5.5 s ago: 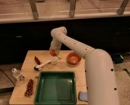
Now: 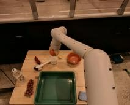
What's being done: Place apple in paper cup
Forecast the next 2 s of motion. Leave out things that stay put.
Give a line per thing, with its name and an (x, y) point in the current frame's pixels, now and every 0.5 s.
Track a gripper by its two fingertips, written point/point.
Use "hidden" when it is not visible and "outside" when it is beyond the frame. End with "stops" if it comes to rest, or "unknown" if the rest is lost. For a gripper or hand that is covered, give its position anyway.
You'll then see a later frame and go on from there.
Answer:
red apple: (52, 52) (52, 52) (52, 52) (53, 55) (54, 58)
robot's right gripper: (55, 56)/(51, 53) (55, 56)/(51, 53) (56, 57)/(50, 53) (58, 58)/(48, 50) (58, 58)/(48, 50)

